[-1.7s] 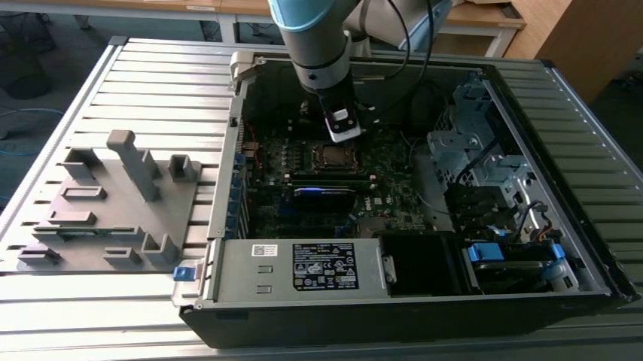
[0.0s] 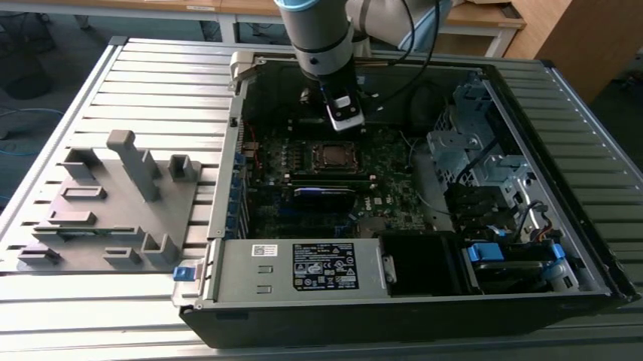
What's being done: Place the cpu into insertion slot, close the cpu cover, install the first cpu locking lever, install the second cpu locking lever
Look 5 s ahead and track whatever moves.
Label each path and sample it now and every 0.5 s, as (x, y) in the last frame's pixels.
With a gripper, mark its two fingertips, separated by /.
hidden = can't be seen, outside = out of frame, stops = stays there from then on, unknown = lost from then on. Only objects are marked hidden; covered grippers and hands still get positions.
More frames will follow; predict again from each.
gripper: (344, 128)/(344, 128) (341, 130)/(341, 130) (336, 134)/(336, 134) (333, 136)/(333, 136) (333, 136)/(333, 136) (335, 137)/(335, 137) (338, 140)/(338, 140) (338, 143)/(338, 143) stops

